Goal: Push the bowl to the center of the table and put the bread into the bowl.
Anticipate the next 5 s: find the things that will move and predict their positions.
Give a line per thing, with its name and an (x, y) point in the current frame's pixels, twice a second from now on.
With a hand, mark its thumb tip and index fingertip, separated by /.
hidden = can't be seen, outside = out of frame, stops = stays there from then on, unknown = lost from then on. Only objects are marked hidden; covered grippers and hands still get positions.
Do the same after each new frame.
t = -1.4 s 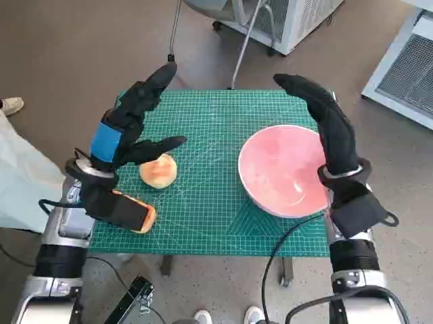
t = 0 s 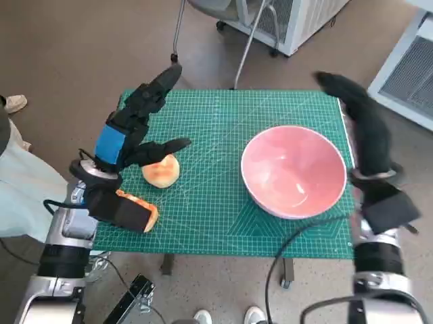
pink bowl: (290, 171) (290, 171) (290, 171) (281, 171) (261, 168) (240, 163) (232, 162) stops
hand on the left: (189, 141)/(179, 66) (186, 140)/(175, 65) (184, 138)/(172, 63) (179, 140)/(166, 65) (168, 143)/(151, 67) (157, 146)/(136, 69) (152, 148)/(129, 71) (148, 154)/(132, 80) (134, 178)/(137, 110) (114, 212)/(142, 152) (106, 232)/(141, 179)
hand on the right: (351, 111)/(316, 75) (365, 123)/(332, 98) (378, 134)/(349, 120) (371, 133)/(342, 124) (355, 121)/(324, 112) (336, 108)/(304, 100) (333, 98)/(301, 91) (345, 78)/(308, 66) (333, 74)/(290, 57) (304, 85)/(259, 66) (307, 93)/(255, 69)

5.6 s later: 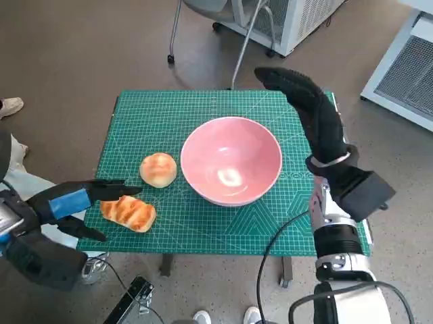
long ridged bread: (128, 211) (128, 211) (126, 210) (125, 209) (143, 179) (166, 141) (192, 123) (224, 136) (227, 152) (222, 155) (214, 158)
hand on the left: (105, 239)/(141, 190) (111, 238)/(144, 193) (113, 232)/(145, 197) (115, 225)/(146, 201) (128, 194)/(168, 172) (145, 157)/(196, 134) (171, 140)/(222, 117) (213, 152)/(247, 129) (218, 168)/(249, 145) (208, 170)/(246, 147) (179, 137)/(223, 107)
hand on the right: (317, 97)/(258, 70) (322, 99)/(260, 71) (324, 103)/(263, 74) (326, 106)/(266, 76) (330, 106)/(269, 76) (334, 104)/(273, 74) (337, 103)/(276, 73) (340, 102)/(281, 73) (350, 107)/(293, 76) (352, 107)/(297, 75) (349, 106)/(293, 75)

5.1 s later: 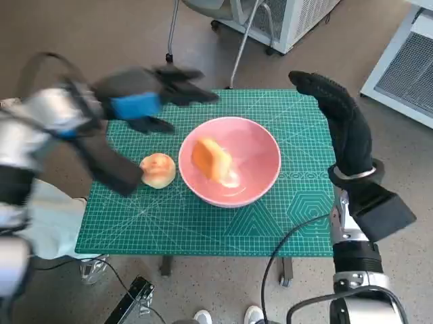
long ridged bread: (212, 159) (242, 159) (236, 167) (227, 173) (232, 170) (227, 174) stops
round bread bun: (158, 170) (158, 170) (158, 170) (158, 170) (158, 170) (158, 170) (158, 170) (158, 170) (159, 173) (155, 174) (147, 135)
hand on the left: (173, 129)/(217, 98) (138, 139)/(180, 103) (131, 142)/(171, 104) (131, 146)/(170, 108) (133, 165)/(168, 132) (135, 181)/(167, 145) (140, 185)/(171, 144) (145, 187)/(176, 150) (152, 189)/(182, 161) (152, 188)/(179, 171) (141, 155)/(170, 131)
hand on the right: (348, 105)/(292, 75) (344, 102)/(285, 72) (344, 102)/(281, 72) (345, 103)/(280, 72) (348, 103)/(285, 72) (353, 104)/(291, 72) (354, 105)/(293, 73) stops

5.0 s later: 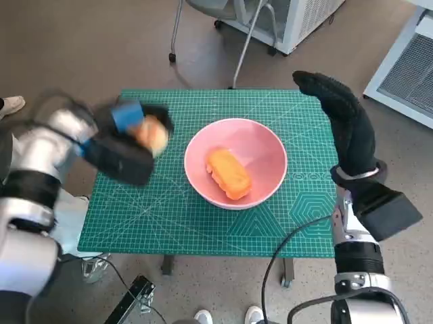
round bread bun: (147, 135) (167, 86) (214, 99) (233, 137) (222, 159) stops
hand on the left: (141, 155)/(170, 131) (169, 108)/(194, 80) (212, 122)/(240, 99) (229, 156)/(258, 141) (218, 171)/(248, 144) (206, 159)/(233, 113) (196, 141)/(218, 76) (187, 126)/(202, 45) (179, 119)/(185, 39) (172, 113)/(168, 32) (177, 113)/(166, 31)
hand on the right: (355, 107)/(296, 75) (354, 106)/(295, 74) (354, 106)/(294, 74) (355, 107)/(295, 76) (360, 109)/(300, 78) (360, 105)/(302, 74) (359, 99)/(301, 68) (358, 93)/(301, 62) (356, 87)/(298, 54) (355, 80)/(296, 47) (359, 74)/(298, 41)

